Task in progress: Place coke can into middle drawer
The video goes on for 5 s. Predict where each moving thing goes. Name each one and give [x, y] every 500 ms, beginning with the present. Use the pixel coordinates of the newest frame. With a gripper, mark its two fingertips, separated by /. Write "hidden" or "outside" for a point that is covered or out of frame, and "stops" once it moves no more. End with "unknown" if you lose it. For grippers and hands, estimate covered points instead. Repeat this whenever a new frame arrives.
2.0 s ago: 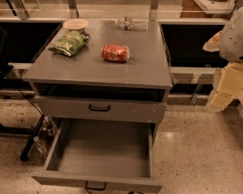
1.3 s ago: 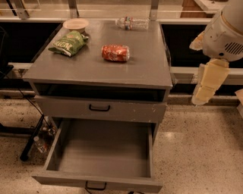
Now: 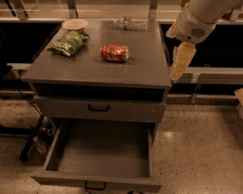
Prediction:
robot gripper: [174, 78]/[166, 35] [160, 66]/[154, 27] [150, 61]/[146, 23] [141, 58]/[139, 21] [133, 56]/[130, 20] [128, 59]/[124, 26] [123, 63]/[119, 32] [122, 63]/[118, 33] [119, 66]/[115, 37] [116, 68]/[112, 40] [114, 68]/[110, 44]

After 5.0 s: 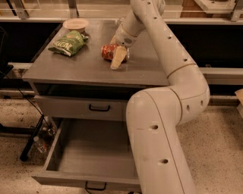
red coke can: [115, 53] [115, 54] [115, 54] [116, 54] [116, 52] [123, 42] [134, 29] [135, 29] [142, 19] [151, 14] [149, 27]
robot gripper: [114, 68]/[110, 44] [112, 65]/[110, 46] [112, 63]/[110, 47] [112, 62]/[110, 47] [112, 60]/[109, 45] [119, 51]/[115, 34] [129, 41]/[126, 20] [130, 40]/[126, 20] [136, 31]/[133, 9] [142, 28]/[140, 4] [141, 41]/[138, 14]

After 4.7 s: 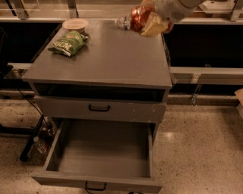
red coke can: [151, 20] [148, 31] [146, 39] [143, 49] [140, 66] [138, 74] [136, 82] [132, 94] [132, 100] [128, 108] [126, 116]
robot gripper: [143, 34]/[139, 8] [140, 44]/[138, 18] [138, 52]/[136, 26] [135, 62]/[133, 36] [132, 78]/[130, 53] [130, 86]/[128, 62] [127, 94]/[125, 71] [125, 106]/[123, 84] [124, 111]/[122, 90] [121, 118]/[119, 98] [119, 125]/[118, 105]

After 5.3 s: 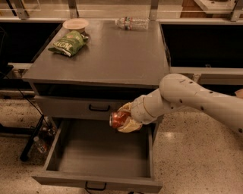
red coke can: [126, 120] [127, 131] [126, 134] [122, 135] [120, 136] [119, 143] [118, 146] [117, 143] [118, 149] [117, 149] [116, 151]
robot gripper: [119, 130]/[118, 110] [120, 141]/[118, 121] [118, 144]/[117, 124] [115, 144]/[114, 125] [114, 144]/[112, 126] [113, 151]/[111, 133] [112, 154]/[111, 137] [111, 150]/[111, 134] [112, 156]/[112, 140] [111, 156]/[112, 140] [111, 158]/[111, 142]

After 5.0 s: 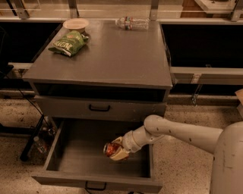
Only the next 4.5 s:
red coke can: [116, 151] [117, 156] [117, 157] [116, 158] [117, 160] [117, 161] [117, 166] [117, 166] [117, 166] [116, 169]
robot gripper: [111, 158]/[111, 142] [111, 163]/[112, 147] [111, 163]/[112, 148] [111, 164]/[111, 149] [112, 166]/[113, 151] [112, 168]/[113, 153] [112, 172]/[113, 157] [112, 173]/[113, 157] [112, 173]/[113, 157] [112, 174]/[112, 158]

